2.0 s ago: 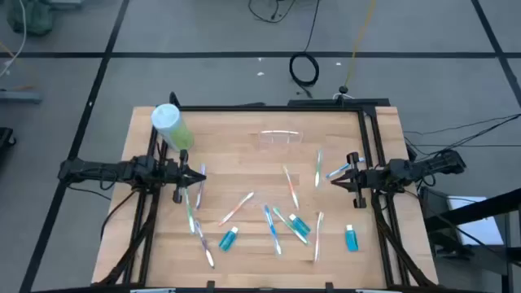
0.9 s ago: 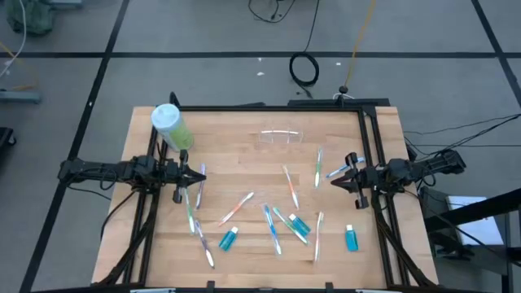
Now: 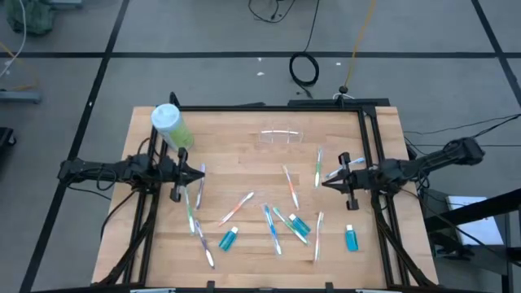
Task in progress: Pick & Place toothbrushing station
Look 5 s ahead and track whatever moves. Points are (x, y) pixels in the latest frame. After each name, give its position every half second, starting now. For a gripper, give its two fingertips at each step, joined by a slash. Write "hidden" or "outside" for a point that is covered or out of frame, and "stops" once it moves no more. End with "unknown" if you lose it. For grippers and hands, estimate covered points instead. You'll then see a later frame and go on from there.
purple wrapped toothbrush: (200, 186) (200, 186) (200, 186) (200, 186) (200, 186) (200, 186) (200, 186) (200, 186) (200, 186) (200, 186) (220, 170)
robot's left gripper: (205, 174)/(205, 176) (205, 167)/(205, 168) (219, 160)/(219, 162) (217, 154)/(218, 155) (203, 168)/(205, 168) (208, 169)/(210, 170) (228, 166)/(229, 167) (205, 167)/(210, 171) (196, 178)/(203, 180) (200, 178)/(204, 179) (224, 167)/(224, 167)
robot's right gripper: (323, 184)/(322, 184) (318, 185)/(317, 184) (314, 179)/(314, 178) stops

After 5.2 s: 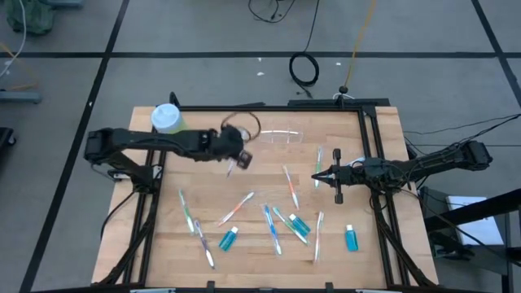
purple wrapped toothbrush: (234, 160) (264, 110) (268, 120) stops
robot's left gripper: (243, 142)/(244, 142) (265, 102)/(266, 102) (270, 115)/(271, 115) (270, 116)/(273, 118) (256, 111)/(263, 115) (255, 132)/(261, 140) (258, 165)/(260, 173) (258, 166)/(260, 175) (244, 182)/(246, 190) (259, 197)/(258, 206) (288, 203)/(284, 212)

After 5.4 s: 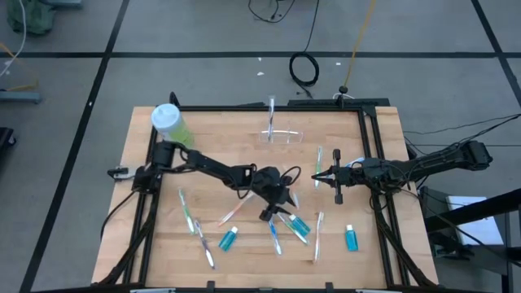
small teal mouthwash bottle: (300, 225) (300, 225) (300, 225) (298, 213) (285, 168) (277, 129) stops
robot's left gripper: (295, 207)/(291, 215) (295, 218)/(290, 224) (294, 215)/(290, 220) (295, 206)/(292, 211) (276, 155)/(273, 158) (268, 117)/(265, 119) (271, 119)/(268, 120) (273, 118)/(267, 119) (274, 118)/(269, 120) (276, 124)/(272, 129) (260, 117)/(259, 125)

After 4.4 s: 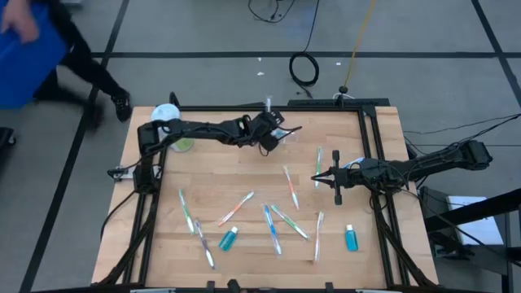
robot's left gripper: (276, 121)/(272, 126) (268, 118)/(265, 126) (220, 125)/(222, 134) (223, 154)/(223, 162) (219, 162)/(219, 170) (225, 160)/(225, 168) (233, 156)/(233, 164) stops
robot's right gripper: (312, 178)/(312, 177) (312, 178)/(312, 177) (312, 178)/(312, 178) (312, 175)/(312, 175) (317, 168)/(317, 168) (319, 152)/(319, 152) (301, 148)/(301, 148) (317, 169)/(321, 166) (343, 177)/(348, 176) (344, 169)/(350, 170) (351, 168)/(355, 170)

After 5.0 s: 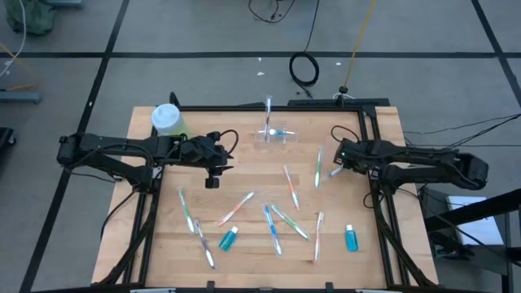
blue wrapped toothbrush: (345, 167) (345, 165) (333, 154) (315, 129) (308, 116) (295, 119) (296, 124) (296, 129) (292, 130) (287, 131) (287, 131)
robot's left gripper: (234, 158)/(233, 166) (234, 158)/(233, 166) (234, 158)/(234, 166) (234, 158)/(234, 166) (234, 158)/(234, 166) (234, 158)/(234, 166) (234, 158)/(234, 166) (235, 157)/(236, 165) (244, 158)/(245, 165) (260, 161)/(260, 169) (270, 135)/(272, 142)
robot's right gripper: (351, 168)/(355, 170) (353, 168)/(353, 168) (328, 149)/(328, 149) (315, 128)/(315, 128) (304, 116)/(304, 116) (296, 119)/(296, 119) (296, 123)/(296, 123) (297, 130)/(297, 129) (294, 132)/(298, 129) stops

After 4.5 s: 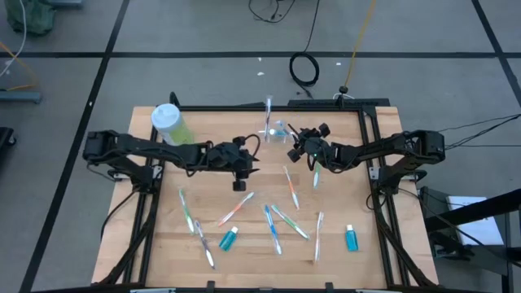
robot's left gripper: (260, 161)/(260, 169) (270, 135)/(272, 142) (271, 130)/(273, 137) (268, 132)/(269, 139) (268, 128)/(269, 135) (271, 126)/(272, 133) (270, 124)/(272, 131) (269, 138)/(271, 145) (238, 176)/(238, 184) (241, 199)/(242, 206) (245, 194)/(248, 200)
robot's right gripper: (293, 135)/(300, 129) (293, 134)/(300, 129) (294, 135)/(300, 130) (294, 136)/(300, 130) (294, 136)/(300, 130) (294, 136)/(300, 130) (294, 135)/(300, 130) (295, 136)/(301, 131) (290, 135)/(295, 130) (283, 138)/(288, 131) (282, 140)/(286, 134)

